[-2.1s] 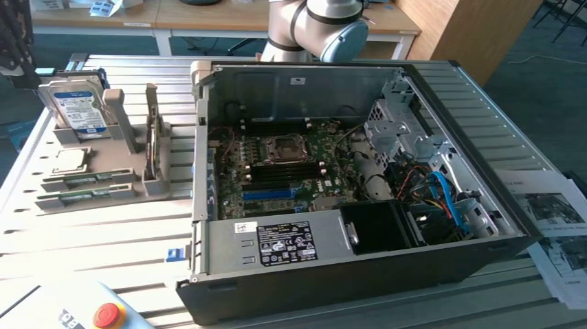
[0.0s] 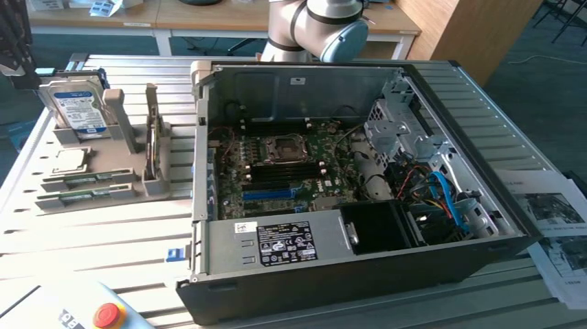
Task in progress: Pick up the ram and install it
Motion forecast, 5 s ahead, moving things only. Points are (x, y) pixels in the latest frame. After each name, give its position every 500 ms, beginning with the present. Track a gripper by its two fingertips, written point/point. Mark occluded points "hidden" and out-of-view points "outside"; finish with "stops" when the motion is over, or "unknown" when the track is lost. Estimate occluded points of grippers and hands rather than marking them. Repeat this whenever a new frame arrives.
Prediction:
gripper: (36, 90)/(36, 90) (37, 90)/(37, 90) (37, 90)/(37, 90) (37, 90)/(37, 90) (37, 90)/(37, 90) (37, 90)/(37, 90) (37, 90)/(37, 90) (37, 90)/(37, 90) (38, 92)/(38, 92) (41, 97)/(41, 97) (44, 102)/(44, 102)

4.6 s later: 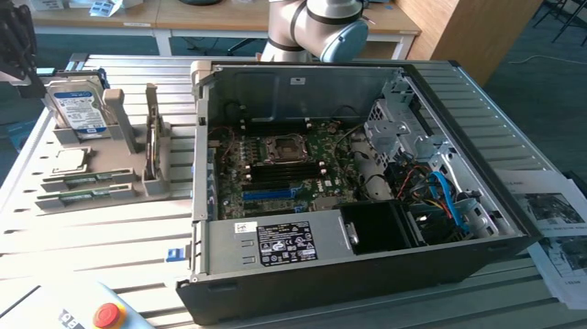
gripper: (42, 98)/(42, 98) (44, 103)/(44, 103) (45, 105)/(45, 105) (45, 105)/(45, 105) (46, 105)/(46, 105) (51, 114)/(51, 114) (53, 118)/(53, 119) (55, 122)/(55, 122) stops

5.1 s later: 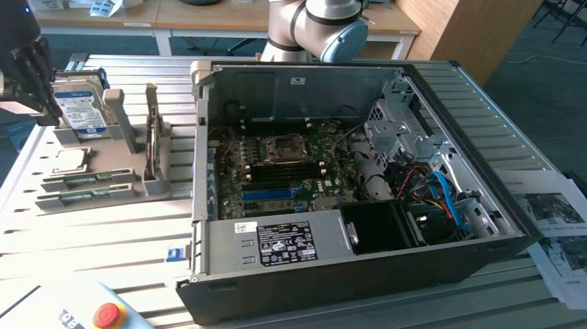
gripper: (57, 119)/(54, 125) (58, 121)/(56, 128) (61, 125)/(58, 132) (63, 130)/(61, 137) (65, 134)/(63, 141) (66, 134)/(64, 141) (70, 134)/(68, 141) (70, 134)/(68, 141) (70, 137)/(68, 143) (70, 140)/(68, 147) (70, 141)/(68, 148)

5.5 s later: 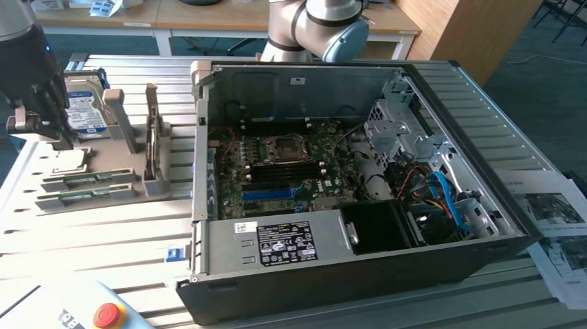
gripper: (69, 142)/(67, 149) (68, 144)/(66, 151) (68, 145)/(66, 152) (70, 148)/(68, 155) (72, 153)/(70, 159) (74, 157)/(73, 163) (76, 161)/(75, 167) (77, 162)/(75, 169) (80, 162)/(78, 169) (86, 162)/(84, 169) (87, 162)/(85, 169)

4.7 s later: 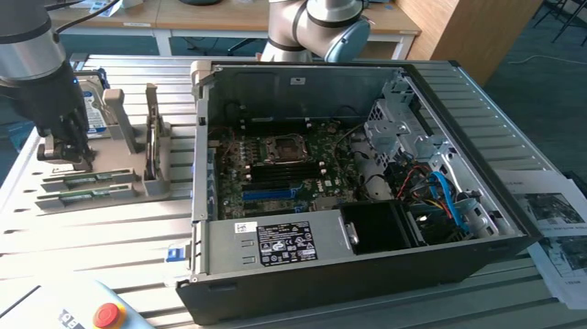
gripper: (87, 162)/(85, 169) (87, 162)/(85, 169) (86, 164)/(85, 171) (86, 164)/(85, 171) (88, 167)/(86, 174) (90, 171)/(88, 177) (91, 174)/(90, 181) (93, 178)/(92, 185) stops

